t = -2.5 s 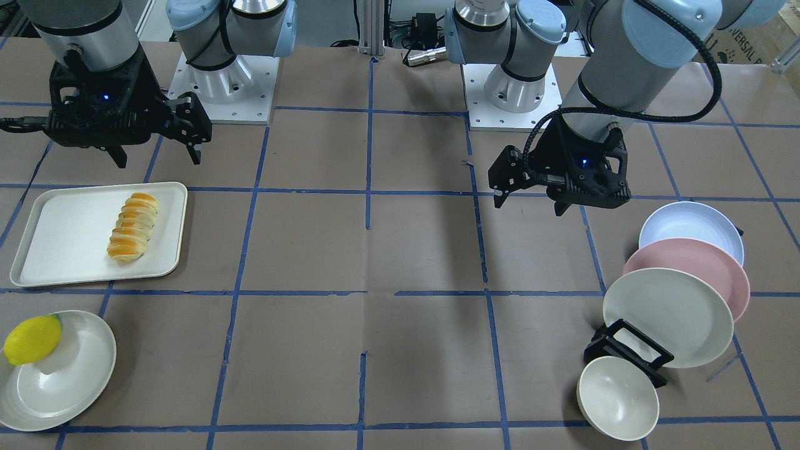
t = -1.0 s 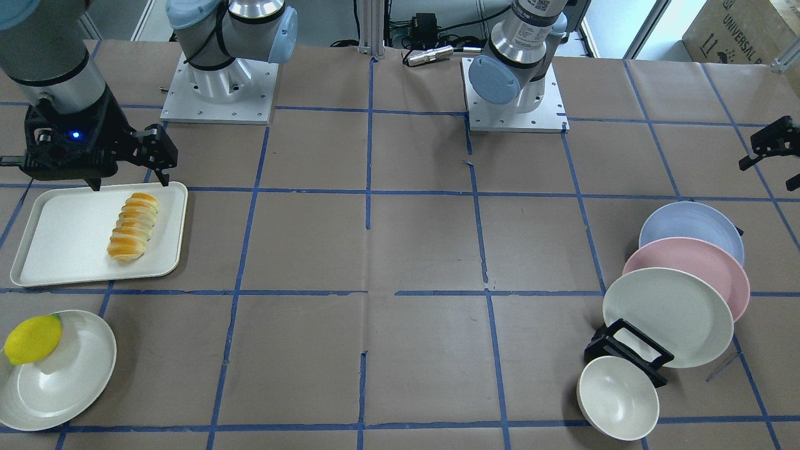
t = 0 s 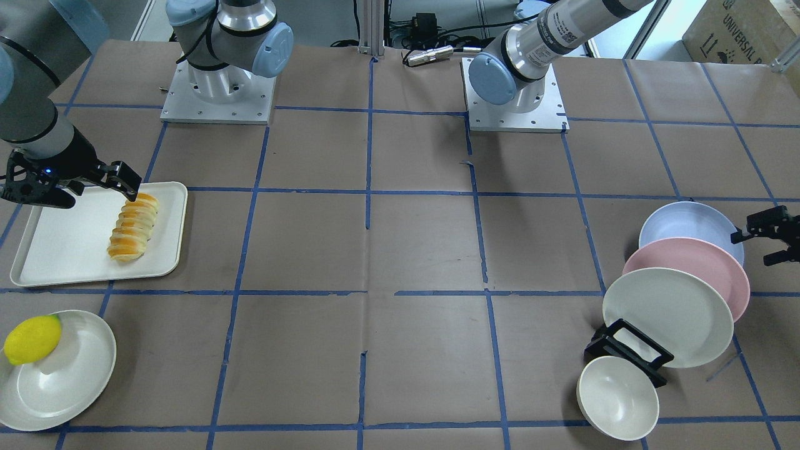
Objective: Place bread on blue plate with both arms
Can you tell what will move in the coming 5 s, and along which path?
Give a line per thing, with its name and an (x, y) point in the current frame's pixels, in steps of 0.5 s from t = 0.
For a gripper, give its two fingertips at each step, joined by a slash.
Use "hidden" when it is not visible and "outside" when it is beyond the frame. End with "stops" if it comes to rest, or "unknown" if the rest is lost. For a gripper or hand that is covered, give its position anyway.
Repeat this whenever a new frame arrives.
ridged golden bread: (132, 226) (132, 226) (132, 226) (132, 226) (132, 226) (132, 226) (132, 226) (135, 227) (136, 228) (135, 228) (176, 233)
blue plate: (691, 243) (691, 241) (690, 240) (694, 226) (705, 195) (706, 168) (599, 185) (463, 217) (404, 233) (368, 242) (363, 253)
robot's left gripper: (763, 260)/(732, 240) (740, 273)/(713, 254) (731, 275)/(713, 262) (738, 272)/(735, 270) (762, 247)/(759, 245) (754, 199)/(750, 197) (648, 216)/(645, 215) (508, 242)/(504, 241) (430, 251)/(426, 251) (414, 251)/(411, 252) (419, 252)/(397, 254)
robot's right gripper: (133, 197)/(84, 191) (122, 215)/(75, 207) (110, 215)/(68, 204) (120, 221)/(82, 207) (128, 224)/(91, 209) (136, 232)/(99, 217) (143, 241)/(108, 227) (157, 236)/(123, 223) (148, 235)/(131, 229) (140, 233)/(133, 231) (159, 239)/(153, 238)

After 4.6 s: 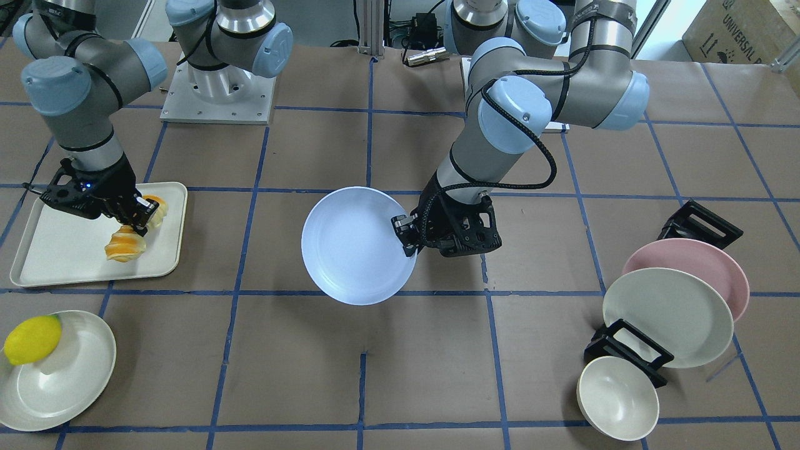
ridged golden bread: (135, 228) (190, 235) (244, 242) (286, 251) (322, 263) (358, 274) stops
blue plate: (359, 245) (364, 255) (370, 266) stops
robot's left gripper: (411, 251)/(407, 252) (431, 255)/(399, 256) (505, 260)/(457, 253) (571, 212)/(520, 208) (606, 154)/(551, 152) (633, 142)/(577, 143) (627, 142)/(574, 142) (612, 143)/(561, 140) (590, 139)/(537, 135) (563, 132)/(509, 130) (567, 134)/(512, 133)
robot's right gripper: (143, 234)/(137, 232) (166, 240)/(159, 239) (239, 240)/(232, 240) (324, 258)/(319, 258) (368, 277)/(362, 277) (367, 275)/(362, 275) (379, 273)/(349, 272) (384, 266)/(338, 264) (330, 240)/(275, 235) (232, 229)/(162, 228) (199, 201)/(127, 203)

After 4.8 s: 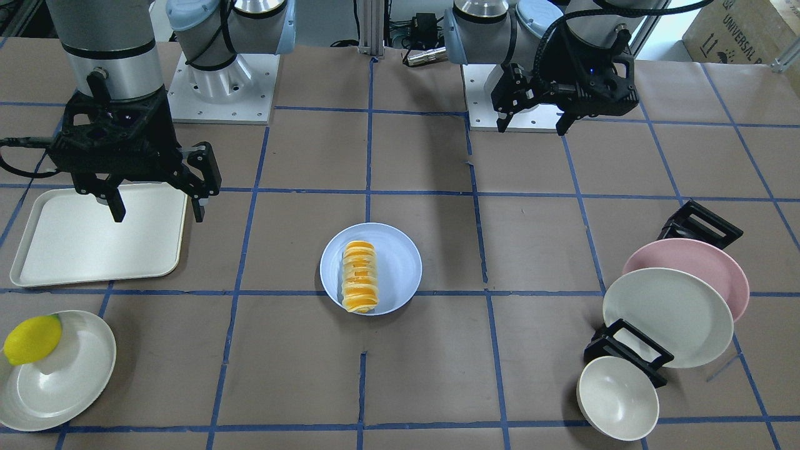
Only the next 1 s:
robot's left gripper: (558, 132)/(503, 129) (577, 142)/(521, 143) (574, 146)/(518, 148)
robot's right gripper: (199, 218)/(127, 217) (216, 166)/(150, 169) (217, 133)/(152, 136)

